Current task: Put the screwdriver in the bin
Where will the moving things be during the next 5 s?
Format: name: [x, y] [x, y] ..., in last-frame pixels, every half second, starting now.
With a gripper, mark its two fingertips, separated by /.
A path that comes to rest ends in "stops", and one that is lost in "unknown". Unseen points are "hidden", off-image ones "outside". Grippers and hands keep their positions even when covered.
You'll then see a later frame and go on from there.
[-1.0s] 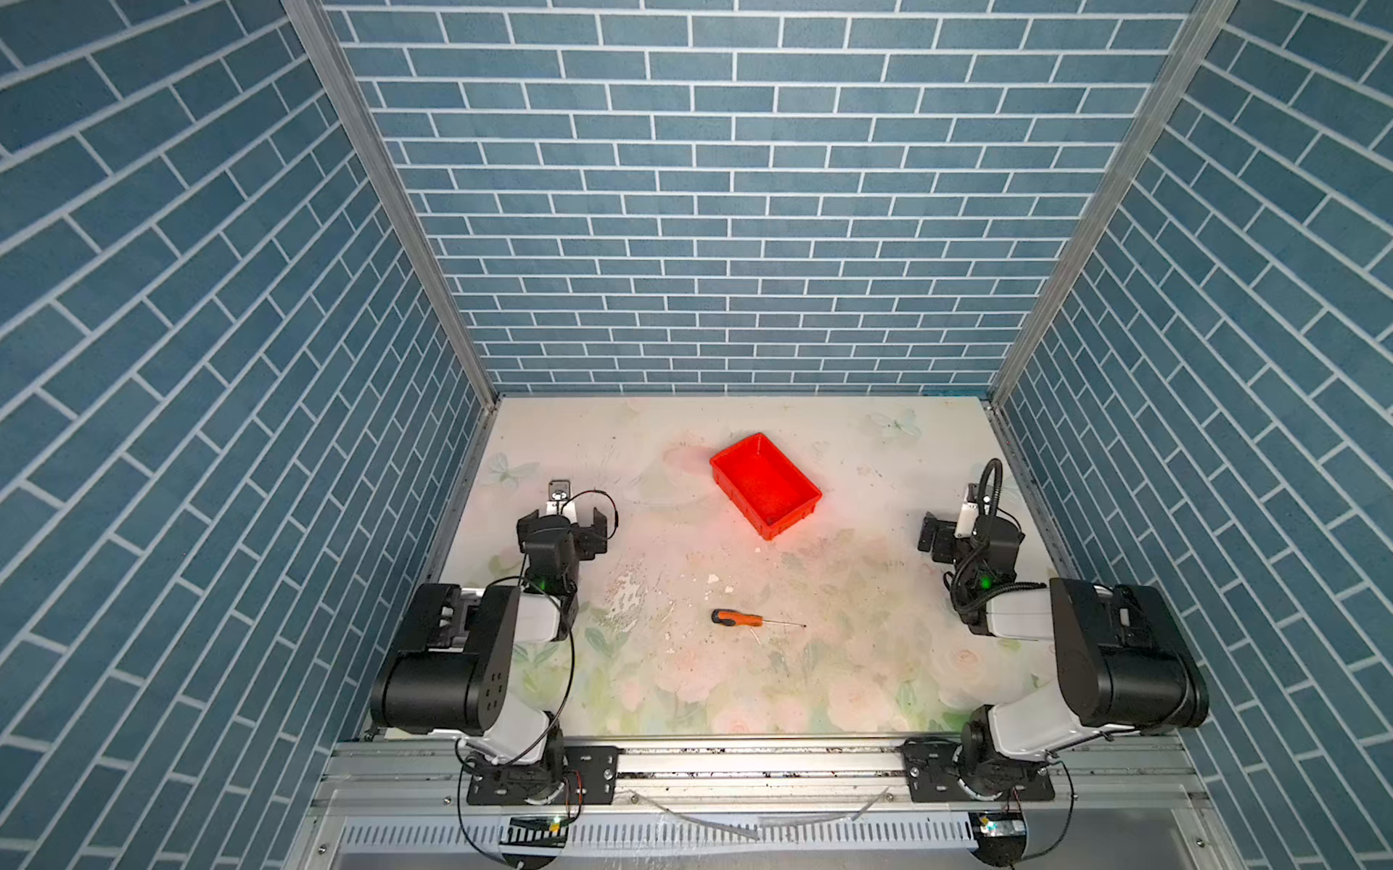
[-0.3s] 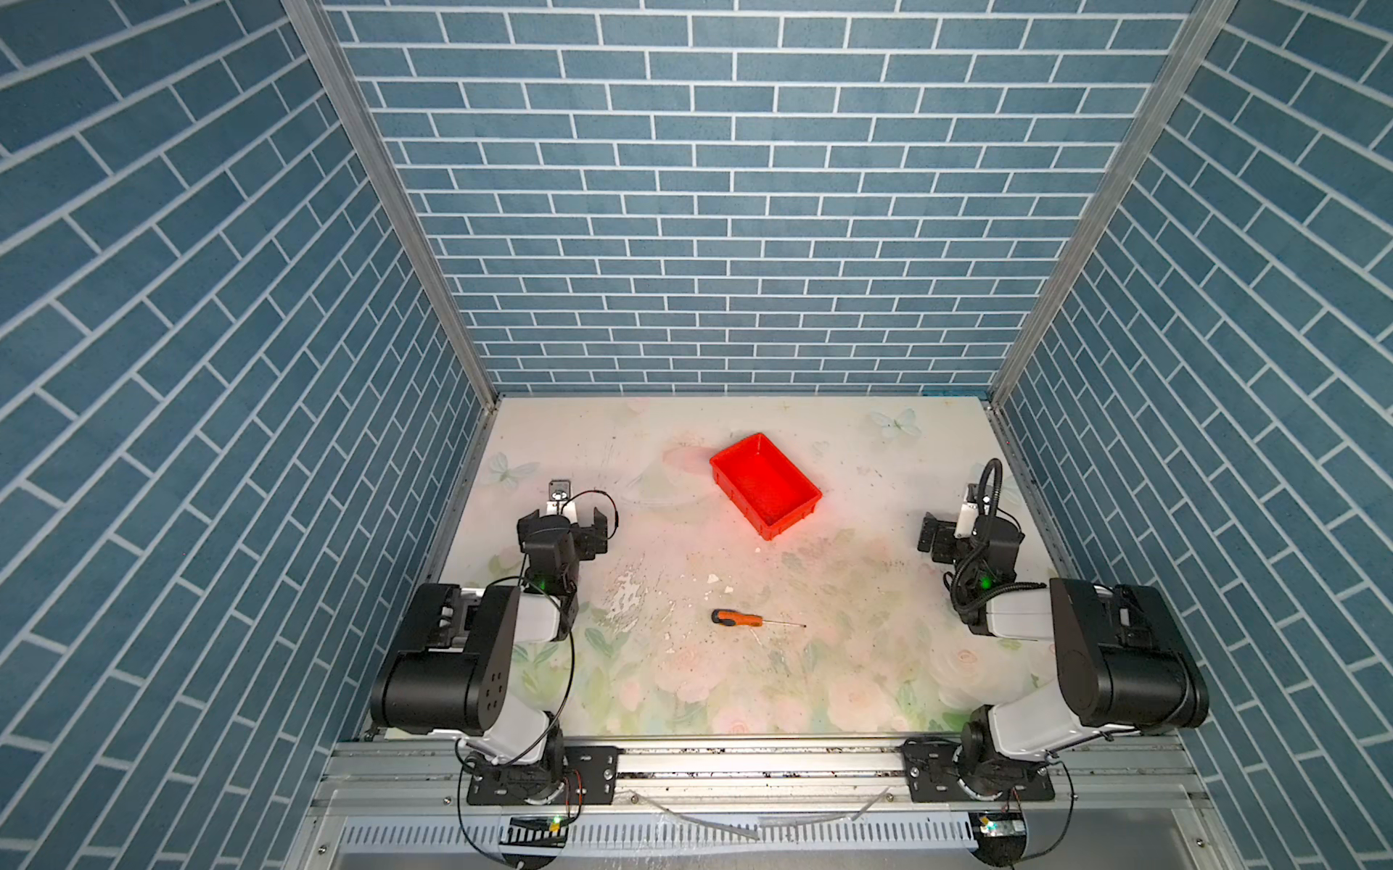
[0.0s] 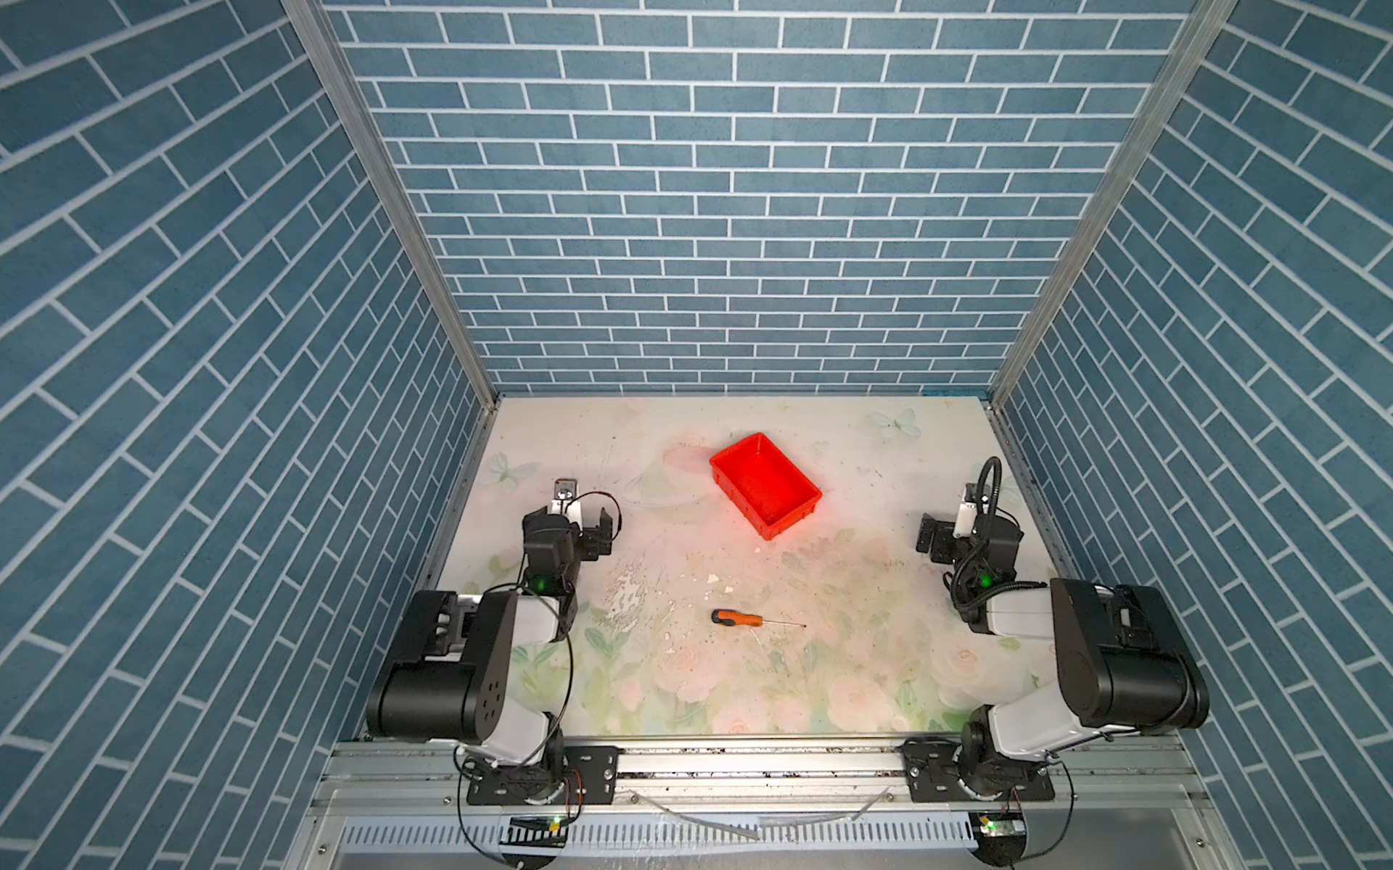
orange and black screwdriver: [757, 620] [757, 620] [757, 620] [757, 620] [757, 620] [753, 609] [751, 589] [779, 510] [774, 473] [767, 474] [762, 480]
left gripper: [542, 513]/[605, 511] [594, 501]/[641, 530] [622, 525]/[664, 573] [610, 559]/[652, 611] [622, 579]/[656, 637] [625, 581]/[658, 640] [632, 570]/[667, 629] [660, 548]/[698, 600] [688, 532]/[727, 580] stops
right gripper: [919, 546]/[925, 515] [881, 552]/[872, 514] [824, 591]/[803, 555] [764, 630]/[771, 600] [756, 628]/[761, 611] [753, 615]/[760, 602] [751, 597]/[760, 584] [775, 520]/[786, 509] [772, 482]/[782, 475] [762, 483]/[773, 476] [758, 485]/[769, 478]

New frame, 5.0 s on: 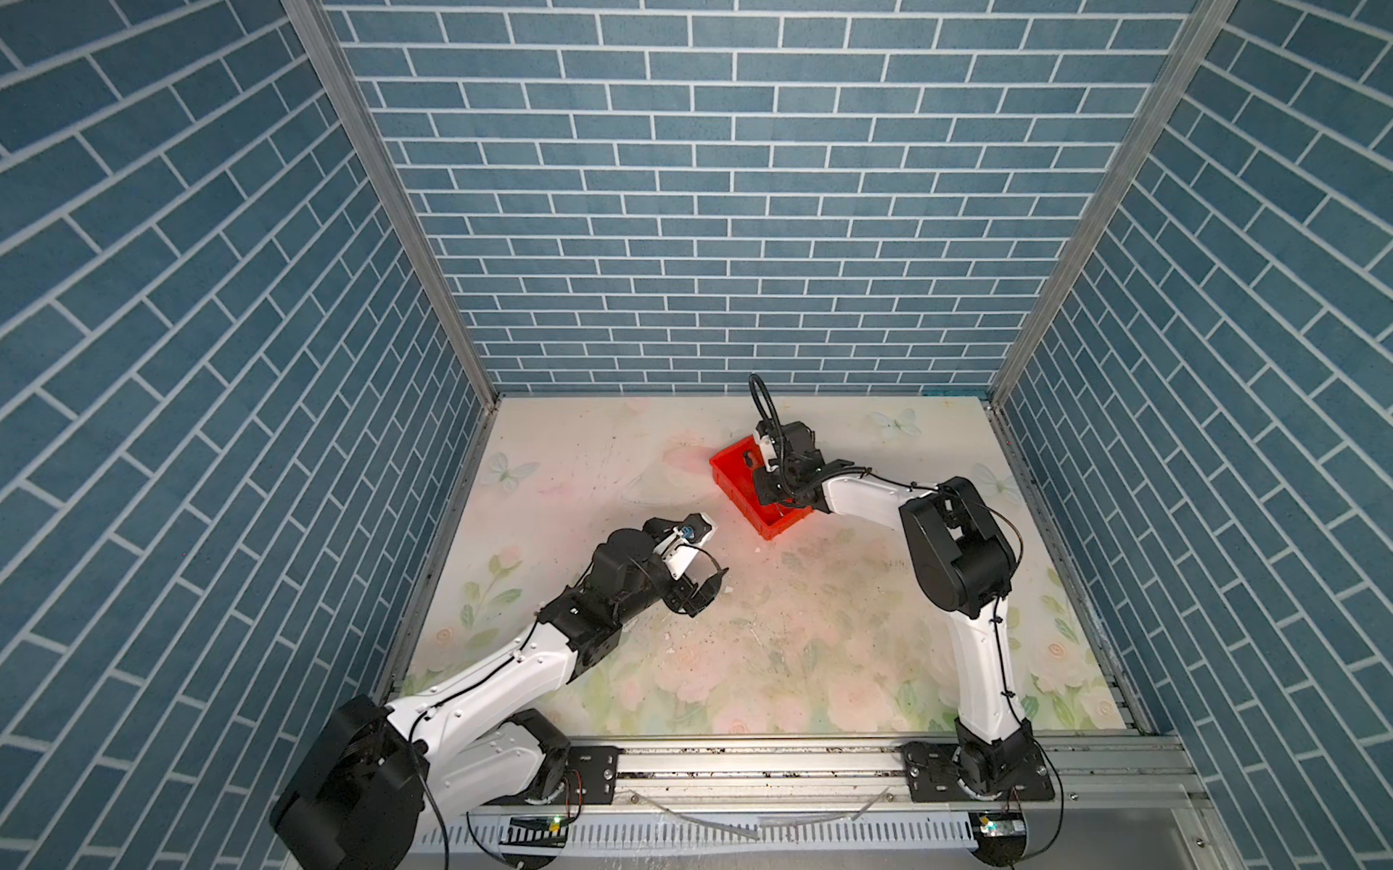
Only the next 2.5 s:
left gripper: [688, 524]/[727, 570] [667, 513]/[709, 554] [609, 507]/[661, 529] [559, 511]/[619, 515] [540, 515]/[604, 513] [538, 513]/[601, 511]
right gripper: [757, 485]/[768, 478] [780, 483]/[777, 459] [857, 515]/[856, 483] [921, 543]/[928, 511] stops

